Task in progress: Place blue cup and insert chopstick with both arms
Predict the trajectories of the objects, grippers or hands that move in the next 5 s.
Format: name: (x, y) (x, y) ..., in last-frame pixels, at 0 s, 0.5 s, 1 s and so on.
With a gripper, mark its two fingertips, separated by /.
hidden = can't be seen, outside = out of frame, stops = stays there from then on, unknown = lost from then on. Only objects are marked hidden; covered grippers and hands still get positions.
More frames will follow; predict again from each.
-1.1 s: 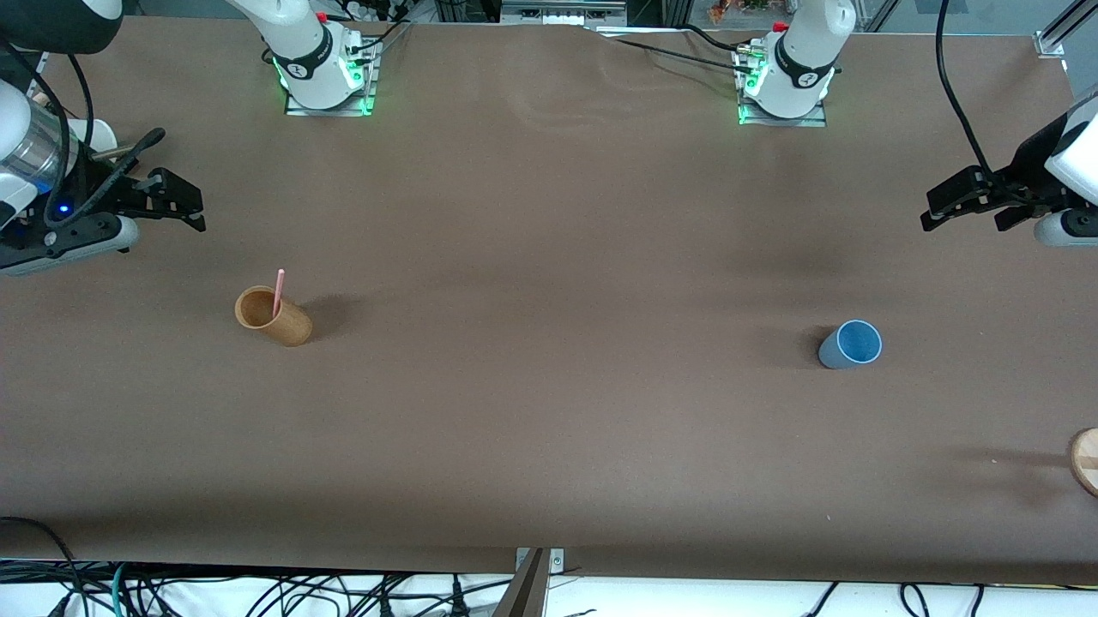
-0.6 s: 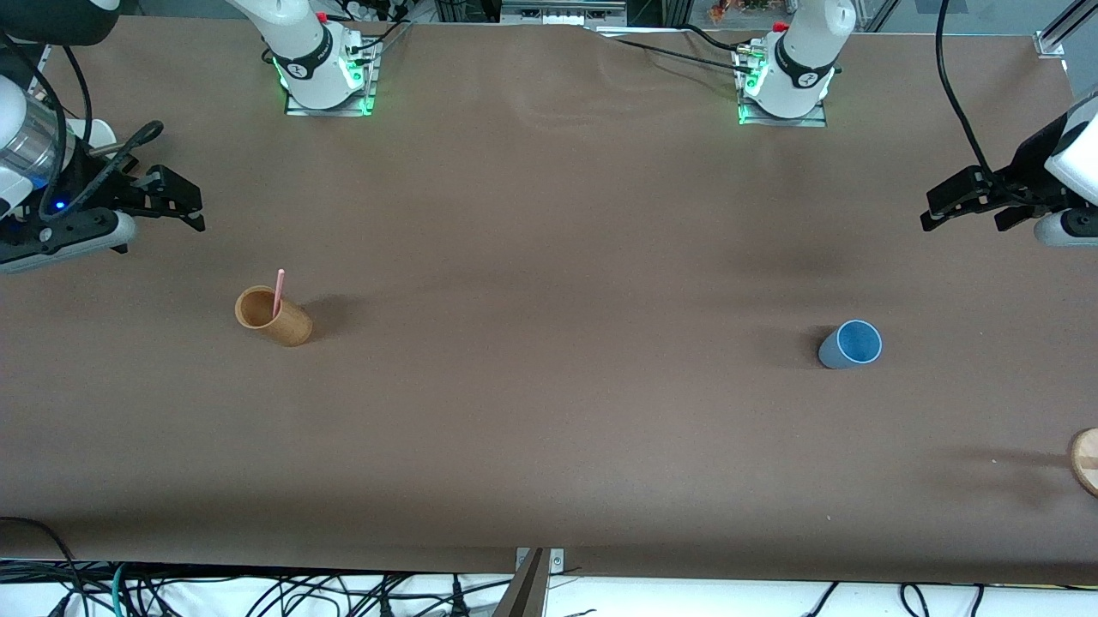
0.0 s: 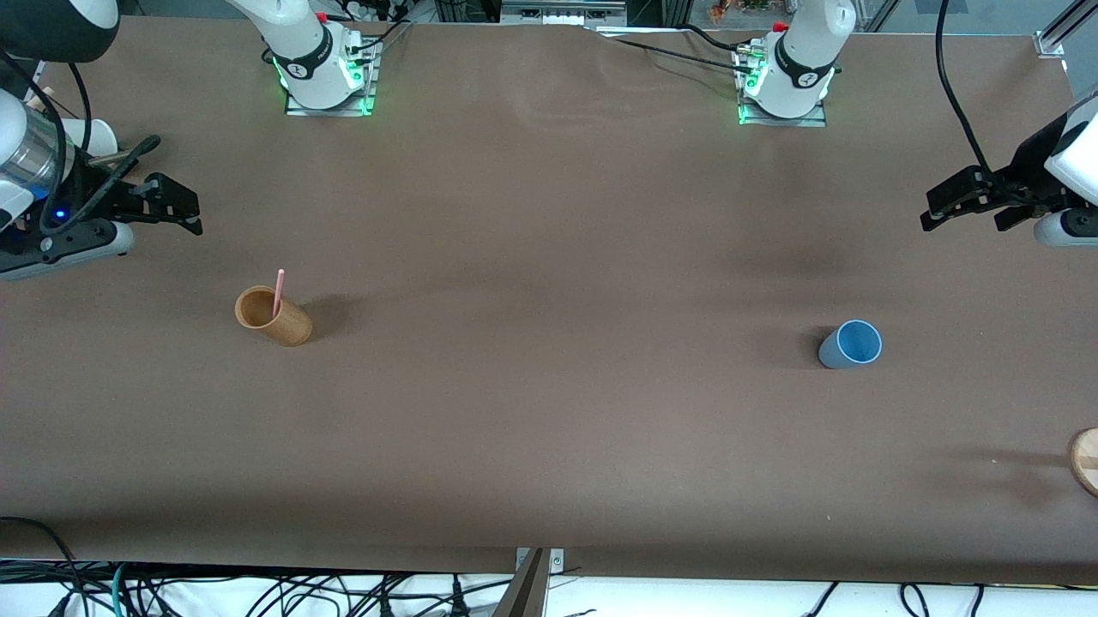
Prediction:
blue cup: (851, 344) (851, 344) (851, 344) (851, 344) (851, 344) (851, 344) (849, 344) (828, 345) (806, 346) hidden hidden
pink chopstick: (278, 298) (278, 298) (278, 298) (278, 298) (278, 298) (276, 295) (275, 291) (277, 292) (278, 291) (277, 272) (282, 244)
robot's left gripper: (926, 223)/(993, 224) (925, 224)/(993, 224) (914, 238)/(980, 238) (860, 288)/(918, 288) (810, 350)/(859, 350) (803, 350)/(851, 351) (811, 349)/(835, 349) (828, 345)/(831, 345) (721, 342)/(724, 342) (585, 312)/(587, 311) (575, 316)/(577, 315)
robot's right gripper: (127, 249)/(196, 230) (167, 305)/(230, 288) (219, 324)/(274, 311) (252, 296)/(300, 294) (254, 281)/(295, 281) (251, 279)/(286, 280) (262, 279)/(283, 280) (269, 280)/(278, 280) (272, 279)/(277, 280) (253, 263)/(259, 263) (228, 218)/(235, 218)

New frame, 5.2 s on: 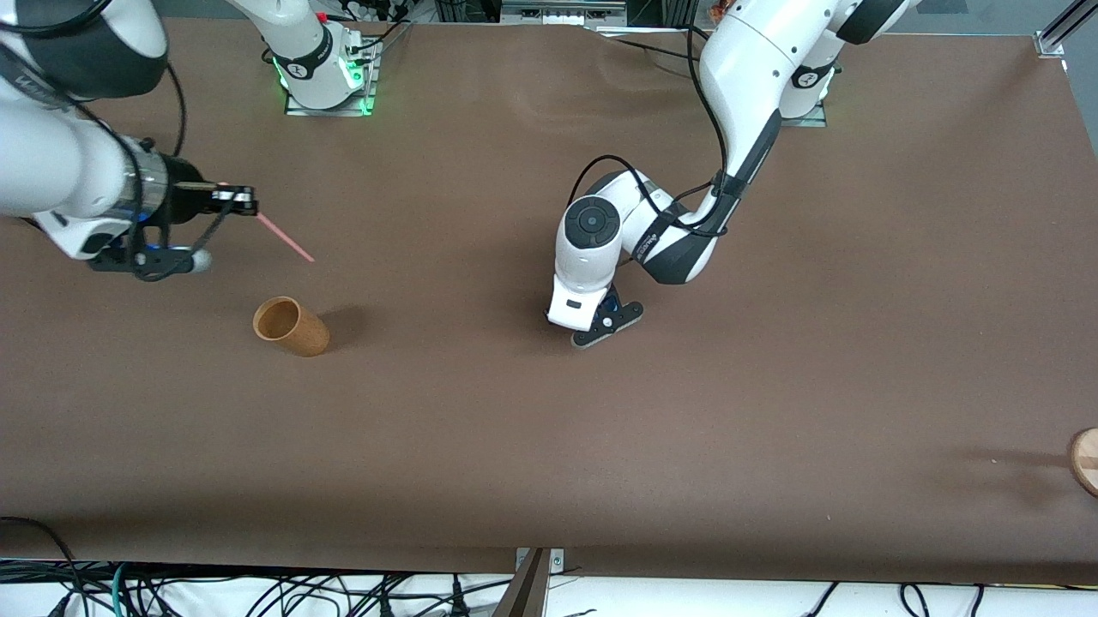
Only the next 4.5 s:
pink chopstick: (283, 235) (352, 220) (447, 230) (552, 250) (584, 256) (592, 265) (591, 279) stops
robot's left gripper: (573, 319)/(577, 317) (556, 333)/(589, 316) (669, 317)/(726, 307) (878, 273)/(950, 278) (956, 221)/(1025, 223) (947, 216)/(1014, 218) (938, 216)/(1004, 219) (935, 217)/(1002, 219) (933, 217)/(1000, 220) (926, 217)/(993, 221)
robot's right gripper: (246, 209)/(253, 210) (331, 191)/(338, 192) (413, 196)/(421, 198) (540, 223)/(546, 226) (581, 231)/(587, 234) (584, 239)/(590, 242) (582, 249)/(594, 255) (529, 266)/(574, 291) (359, 273)/(416, 286) (172, 231)/(242, 222)

